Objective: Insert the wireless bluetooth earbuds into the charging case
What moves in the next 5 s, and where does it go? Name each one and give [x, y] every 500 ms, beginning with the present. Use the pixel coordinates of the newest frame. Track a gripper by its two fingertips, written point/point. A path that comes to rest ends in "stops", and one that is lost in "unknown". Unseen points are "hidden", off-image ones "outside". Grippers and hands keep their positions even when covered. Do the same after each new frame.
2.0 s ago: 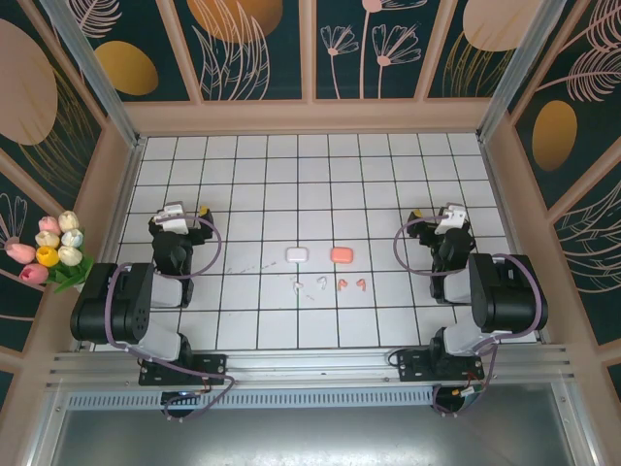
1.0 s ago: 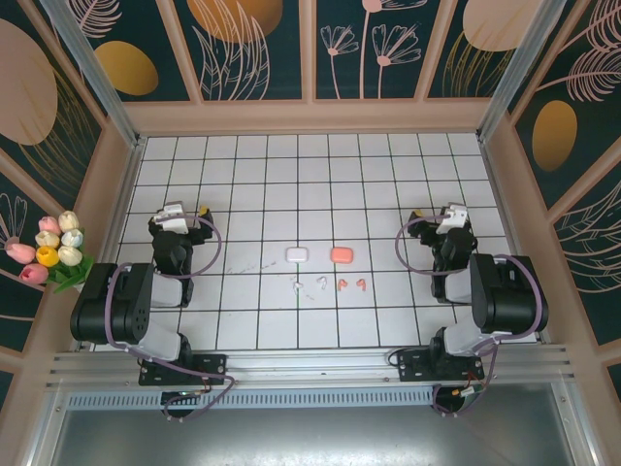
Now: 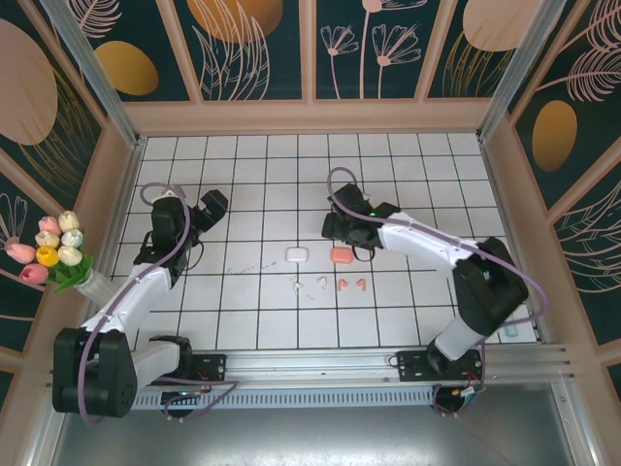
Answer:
pink charging case: [342, 255] [342, 255] [342, 255] [342, 251] [343, 248] [343, 240] [341, 211] [331, 189] [317, 180] [308, 181] [308, 184]
robot's left gripper: [198, 216]/[219, 197] [219, 216]/[239, 197] [231, 212]/[252, 194] [239, 213]/[260, 195] [242, 209]/[263, 192] [250, 199]/[268, 181] [289, 195]/[305, 188] [300, 200]/[315, 197] [305, 190]/[319, 189] [306, 188]/[318, 187] [308, 186]/[317, 185]
robot's right gripper: [333, 229]/[360, 235] [333, 246]/[361, 252] [331, 252]/[358, 258] [333, 253]/[356, 257] [334, 253]/[354, 256] [339, 234]/[357, 241] [343, 203]/[357, 215] [329, 175]/[339, 191] [311, 169]/[320, 185] [305, 172]/[315, 188] [307, 177]/[316, 193]

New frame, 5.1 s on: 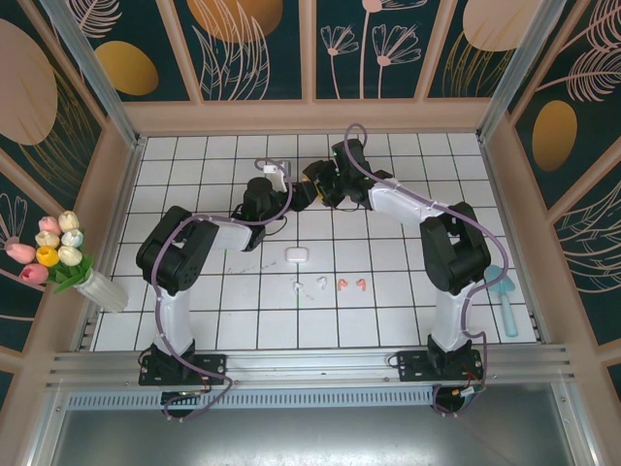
pink charging case: [309, 184] [309, 185] [316, 189] [328, 194] [329, 200] stops
robot's left gripper: [309, 185]/[317, 184] [311, 184]/[315, 184] [313, 186]/[317, 186] [329, 194]/[332, 195] [331, 200]/[332, 201] [330, 201]/[332, 202] [327, 200]/[329, 201] [326, 198]/[329, 200] [325, 197]/[328, 199] [323, 195]/[328, 198] [321, 194]/[324, 196]
robot's right gripper: [306, 176]/[316, 192] [307, 176]/[316, 192] [330, 156]/[341, 181] [367, 203]/[384, 212] [351, 200]/[366, 211] [338, 188]/[348, 210] [325, 180]/[332, 205] stops

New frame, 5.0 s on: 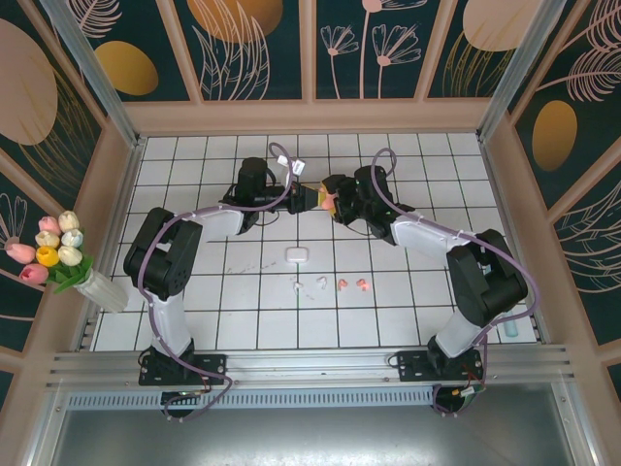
robot's right gripper: [324, 185]/[329, 203] [324, 185]/[329, 203] [324, 185]/[329, 203] [324, 184]/[329, 202] [360, 165]/[369, 190] [350, 196]/[368, 201] [337, 203]/[354, 207] [354, 199]/[369, 205] [351, 194]/[365, 199] [339, 193]/[353, 197] [349, 194]/[361, 199]

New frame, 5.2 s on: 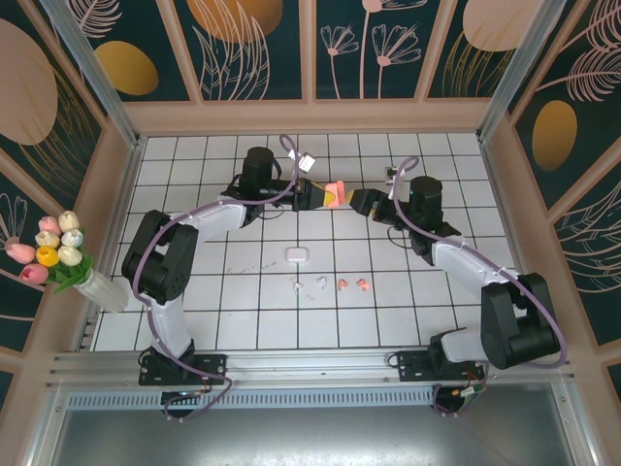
pink charging case: [335, 194] [336, 192] [337, 191] [337, 190] [338, 189] [346, 182] [352, 182] [347, 190] [339, 194] [333, 190] [331, 194]
robot's left gripper: [331, 195]/[333, 197] [333, 193]/[335, 195] [334, 192]/[335, 194] [334, 192]/[335, 194] [335, 191]/[336, 193] [327, 187]/[334, 195] [314, 152]/[328, 167] [306, 167]/[322, 182] [321, 174]/[327, 184] [326, 189]/[330, 197] [326, 193]/[329, 200]
robot's right gripper: [348, 195]/[359, 199] [345, 193]/[352, 197] [344, 192]/[350, 196] [343, 192]/[346, 194] [344, 193]/[344, 194] [350, 190]/[350, 191] [363, 189]/[363, 189] [360, 191]/[361, 191] [351, 193]/[351, 193] [345, 188]/[346, 187] [342, 190]/[343, 190]

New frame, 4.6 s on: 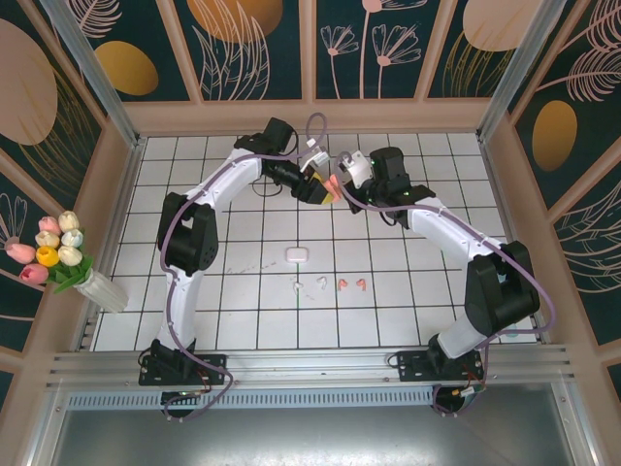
pink charging case: [332, 189] [331, 195] [331, 196] [332, 197] [331, 200] [331, 203] [313, 184] [291, 175] [279, 171] stops
robot's left gripper: [327, 190]/[331, 198] [326, 193]/[329, 200] [327, 195]/[329, 200] [328, 197]/[329, 201] [329, 197]/[330, 201] [325, 204]/[327, 207] [311, 180]/[315, 184] [288, 180]/[293, 183] [278, 173]/[284, 177] stops
robot's right gripper: [343, 187]/[344, 187] [341, 192]/[342, 192] [341, 194]/[342, 194] [341, 195]/[342, 194] [342, 194]/[343, 194] [372, 186]/[383, 182] [369, 238]/[379, 241] [356, 274]/[367, 278] [341, 279]/[352, 285] stops

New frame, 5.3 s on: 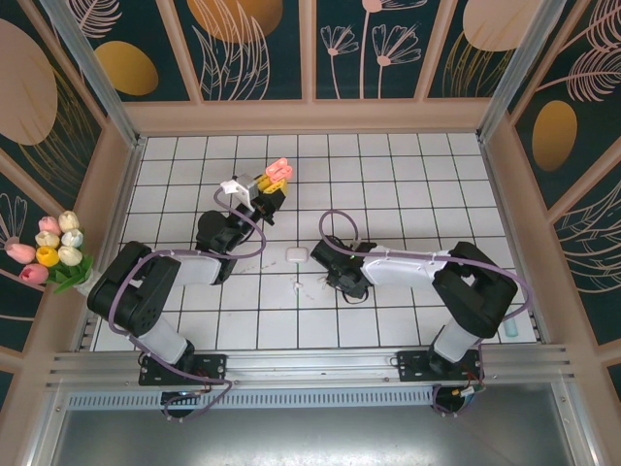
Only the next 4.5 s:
pink charging case: [278, 172] [280, 173] [283, 176] [291, 177] [303, 176] [315, 176] [321, 173] [324, 171] stops
robot's left gripper: [278, 176]/[284, 180] [279, 177]/[285, 181] [282, 180]/[288, 184] [287, 184]/[292, 188] [304, 185]/[310, 190] [313, 178]/[319, 183] [321, 176]/[327, 182] stops
robot's right gripper: [339, 280]/[349, 284] [341, 279]/[348, 282] [342, 260]/[349, 263] [343, 215]/[350, 217] [343, 180]/[350, 180] [333, 170]/[340, 169] [330, 166]/[336, 165] [327, 167]/[332, 167] stops

